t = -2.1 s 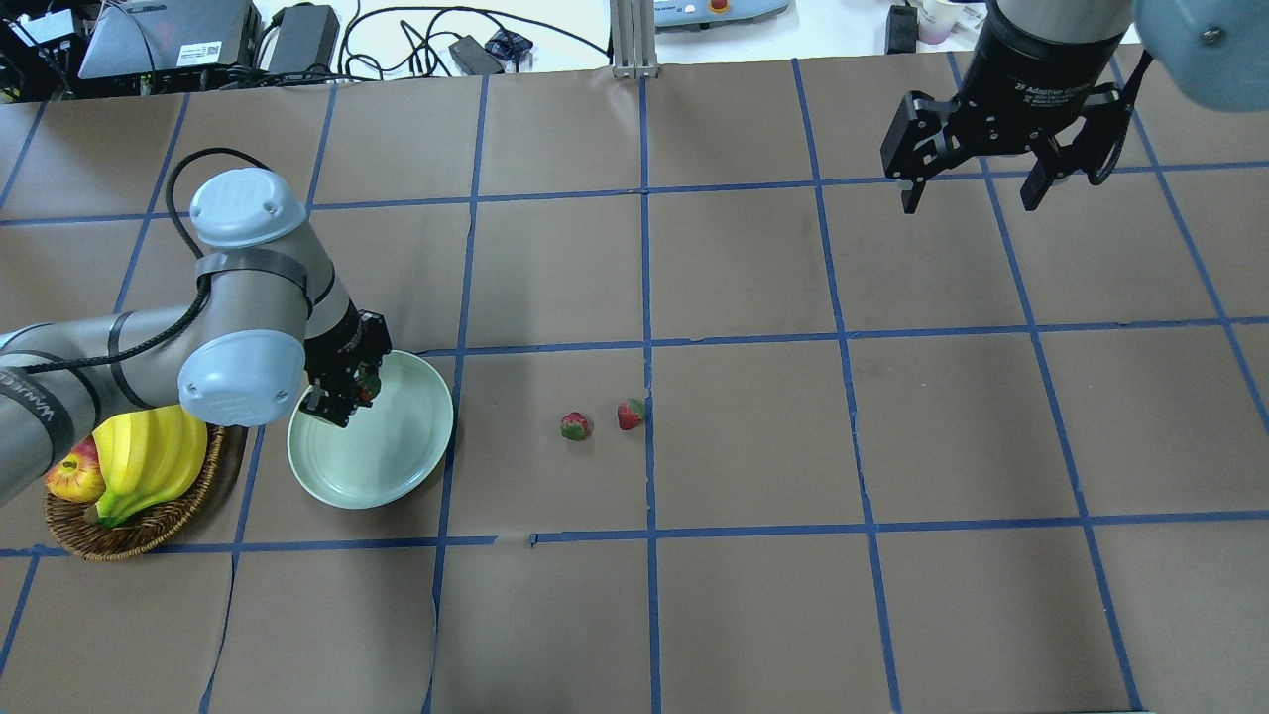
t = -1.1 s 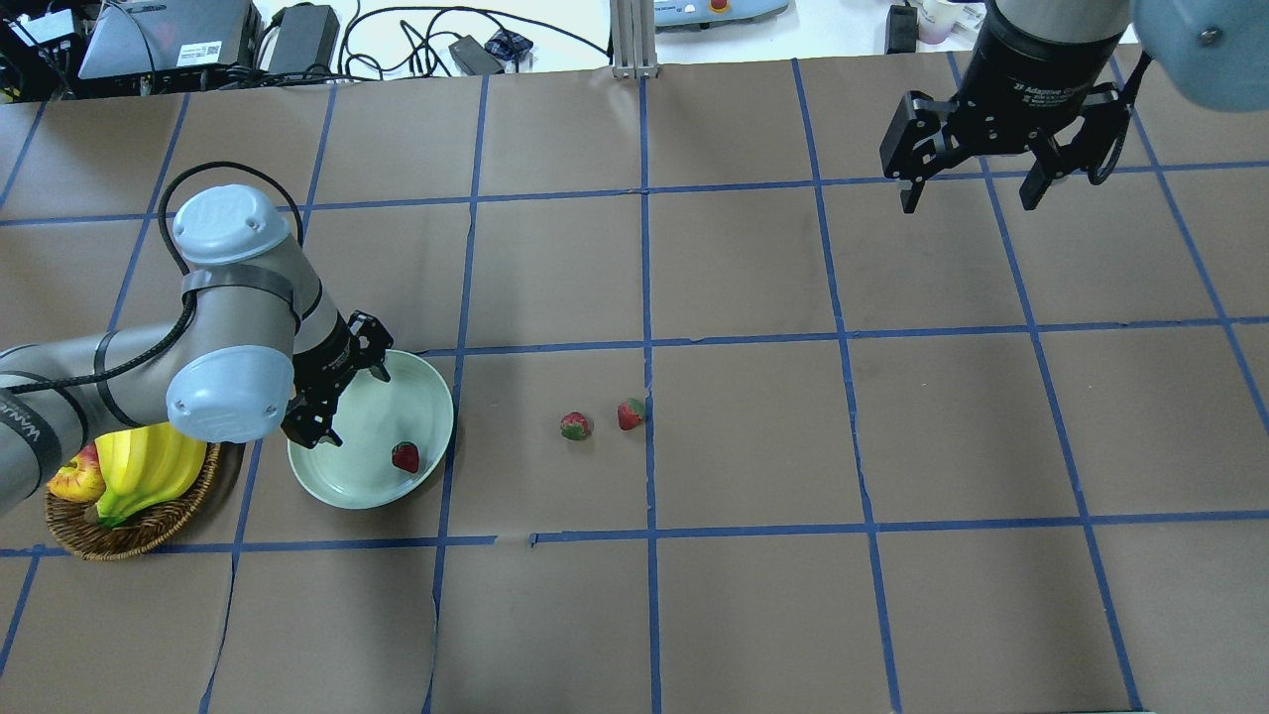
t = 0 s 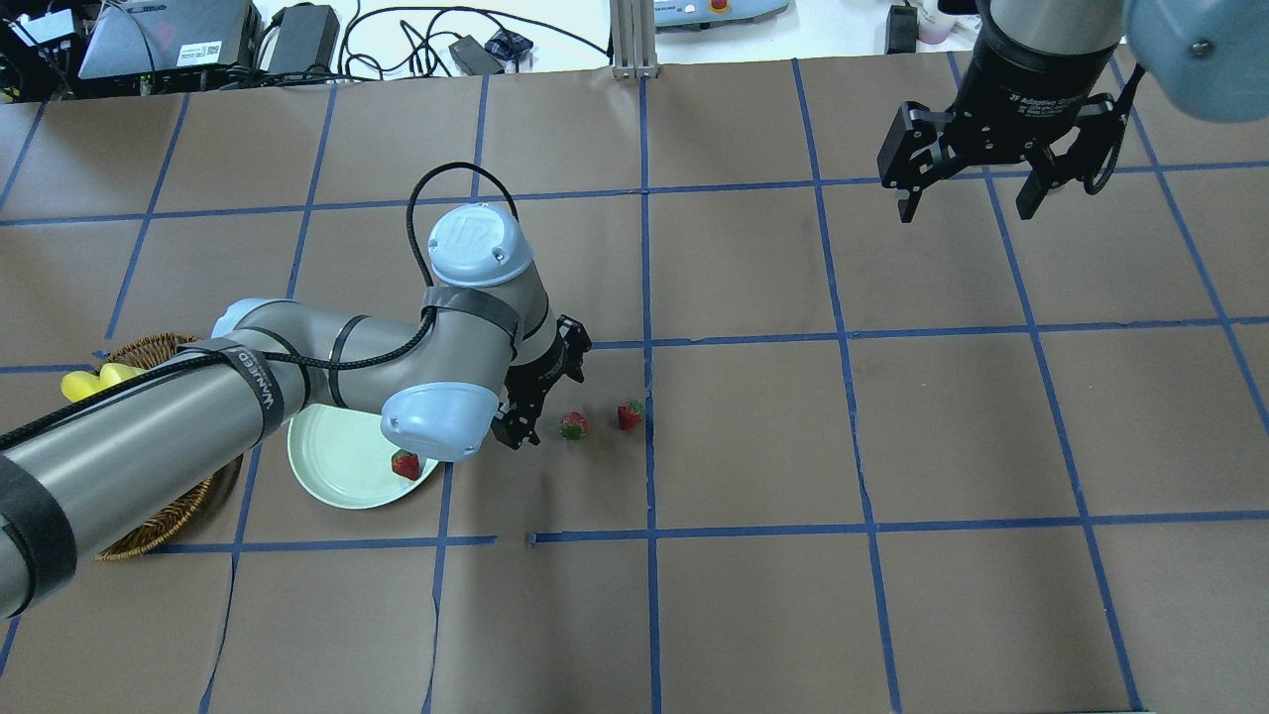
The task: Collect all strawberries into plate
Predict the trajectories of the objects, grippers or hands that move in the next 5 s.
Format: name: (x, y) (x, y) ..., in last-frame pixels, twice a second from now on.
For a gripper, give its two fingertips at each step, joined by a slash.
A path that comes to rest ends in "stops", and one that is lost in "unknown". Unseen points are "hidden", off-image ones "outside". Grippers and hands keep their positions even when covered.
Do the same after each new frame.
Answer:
red strawberry: (575, 426) (575, 426) (573, 427) (569, 425) (514, 404) (431, 395) (384, 424) (371, 445) (360, 445) (349, 446) (349, 446)
robot's left gripper: (530, 435)/(570, 377) (542, 442)/(593, 393) (545, 460)/(593, 418) (560, 446)/(581, 428) (518, 419)/(539, 403) (424, 414)/(445, 397) (374, 441)/(398, 424) (372, 438)/(426, 400) (443, 398)/(501, 353) (544, 400)/(603, 358) (586, 429)/(642, 390)

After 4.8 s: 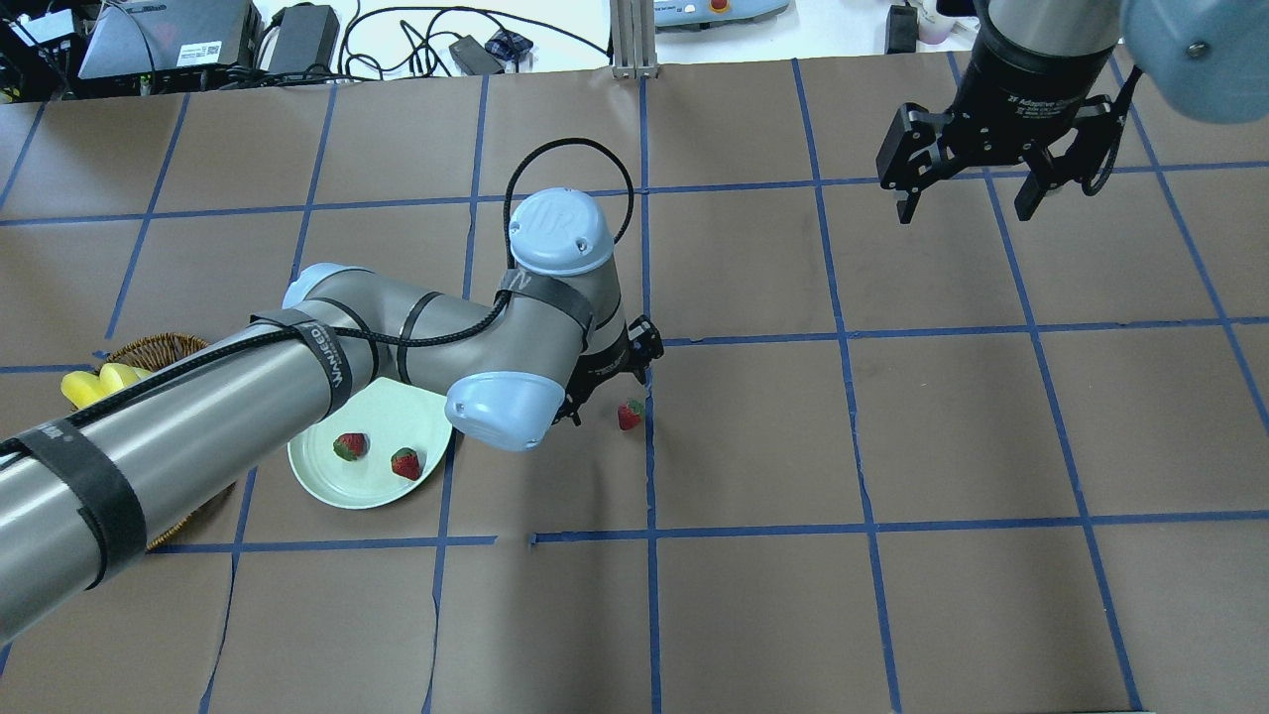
red strawberry: (631, 415) (631, 415) (630, 414) (628, 407) (625, 400) (623, 393) (526, 371) (427, 397) (368, 427) (367, 448) (365, 469)
robot's left gripper: (576, 416)/(635, 377) (595, 441)/(648, 404) (607, 439)/(652, 409) (614, 428)/(649, 404) (620, 424)/(645, 408) (616, 404)/(639, 391) (526, 378)/(550, 364) (397, 394)/(424, 383) (357, 444)/(387, 432) (306, 384)/(385, 356) (252, 281)/(342, 256)

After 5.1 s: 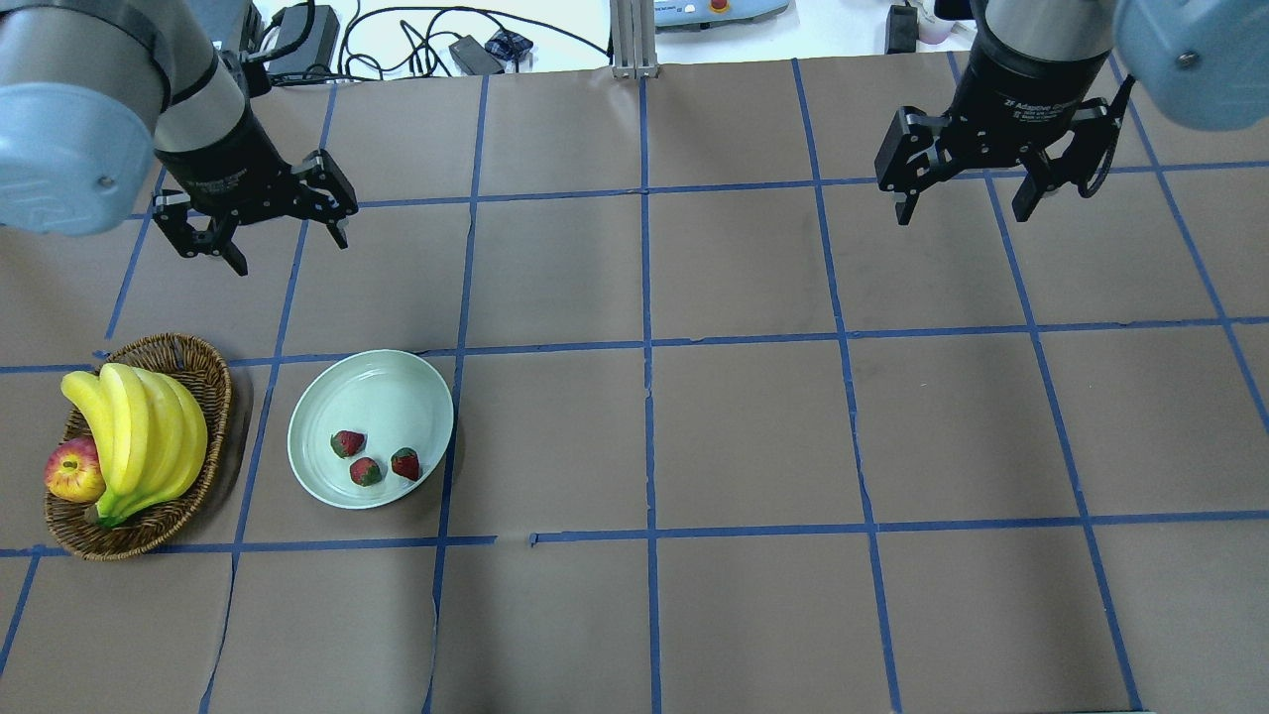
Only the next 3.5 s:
robot's left gripper: (250, 269)/(341, 243) (311, 210)/(409, 190) (347, 190)/(448, 180) (345, 191)/(445, 189) (346, 196)/(446, 195) (358, 211)/(458, 207) (358, 212)/(457, 208) (335, 210)/(436, 208)
robot's right gripper: (902, 216)/(1009, 214) (902, 215)/(1009, 212) (894, 213)/(1000, 212) (886, 204)/(991, 204) (884, 173)/(987, 172) (879, 182)/(982, 180) (883, 189)/(986, 187) (883, 191)/(987, 190)

